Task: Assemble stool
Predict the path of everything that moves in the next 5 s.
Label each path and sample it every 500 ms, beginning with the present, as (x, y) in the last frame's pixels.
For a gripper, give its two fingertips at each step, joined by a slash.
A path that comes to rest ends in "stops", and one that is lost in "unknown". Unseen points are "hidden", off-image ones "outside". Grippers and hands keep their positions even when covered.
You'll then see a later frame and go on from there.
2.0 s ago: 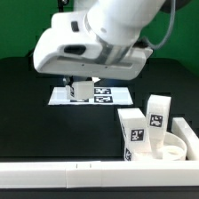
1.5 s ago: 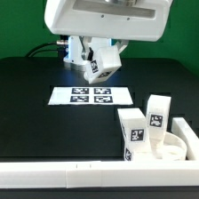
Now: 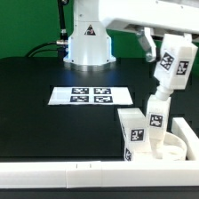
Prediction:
white stool leg with tags: (174, 65) (175, 72) (176, 80) (177, 87) (182, 105) (181, 113) (179, 119) (178, 124) (174, 127) (173, 127) (177, 129)
white stool leg with tags: (158, 120) (158, 120) (158, 120) (158, 120) (158, 120) (158, 120) (157, 119) (155, 119) (150, 119) (149, 119) (149, 119)
round white stool seat: (155, 151) (155, 151) (155, 151) (155, 151) (155, 151) (155, 151) (155, 151) (154, 150) (151, 151) stops
gripper: (158, 60)/(176, 62) (147, 71)/(167, 72) (163, 79)/(182, 80) (162, 85)/(182, 82) (165, 103)/(184, 100) (163, 111)/(182, 109) (162, 117)/(182, 115) (160, 123)/(179, 120) (158, 124)/(181, 121) (158, 118)/(196, 111) (171, 110)/outside

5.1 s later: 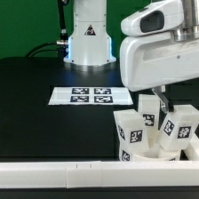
white stool leg with tags: (132, 133) (132, 133) (132, 133) (132, 133) (132, 133) (138, 134) (145, 136) (143, 135) (141, 134) stops
white stool leg with tags: (149, 119) (149, 119) (149, 119) (149, 119) (149, 119) (150, 119) (153, 120) (155, 120) (158, 120) stops
round white stool seat: (150, 151) (150, 151) (150, 151) (150, 151) (150, 151) (154, 151) (160, 151) stops
gripper: (172, 110)/outside (180, 106)/outside (173, 108)/outside (169, 114)/(197, 103) (168, 131)/(197, 119) (177, 127)/(197, 123) (170, 123)/(192, 126) (172, 121)/(183, 129) (178, 121)/(177, 129) (176, 114)/(183, 129) (172, 102)/outside

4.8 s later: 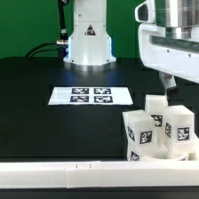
white stool leg with tags: (179, 131) (181, 131) (181, 132) (182, 131) (184, 131) (186, 132) stops
white stool leg with tags: (156, 120) (156, 120) (156, 120) (156, 120) (157, 120) (157, 120) (154, 120) (152, 120) stops
gripper: (175, 99)/outside (166, 103)/outside (158, 110)/outside (167, 117)/outside (177, 114)/(197, 119) (184, 115)/(196, 122) (195, 115)/(194, 122) (187, 109)/outside (180, 108)/outside (173, 103)/outside (171, 108)/outside

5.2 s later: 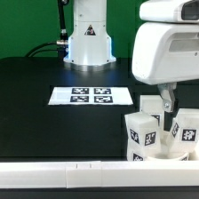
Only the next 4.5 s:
white stool leg with tags: (185, 132) (185, 132) (185, 132) (184, 133) (182, 135) (178, 135) (172, 134) (153, 136) (143, 135) (137, 132)
white stool leg with tags: (143, 136) (143, 136) (142, 136) (141, 134) (138, 128) (139, 122) (141, 117) (150, 116) (158, 119) (163, 120)
white stool leg with tags: (152, 120) (152, 120) (152, 120) (155, 120) (165, 121) (174, 122) (182, 125) (186, 132) (184, 136) (181, 138)
round white stool seat: (158, 151) (158, 151) (158, 151) (158, 151) (159, 150) (159, 148) (158, 146) (159, 148) (160, 151) (160, 151)
gripper: (174, 109)/outside (185, 112)/(189, 102) (189, 131)/(179, 116) (184, 130)/(179, 120) (178, 127)/(181, 121) (167, 124)/(186, 123) (159, 121)/(182, 126) (149, 122)/(169, 130) (143, 122)/(153, 132) (142, 119)/(144, 128)

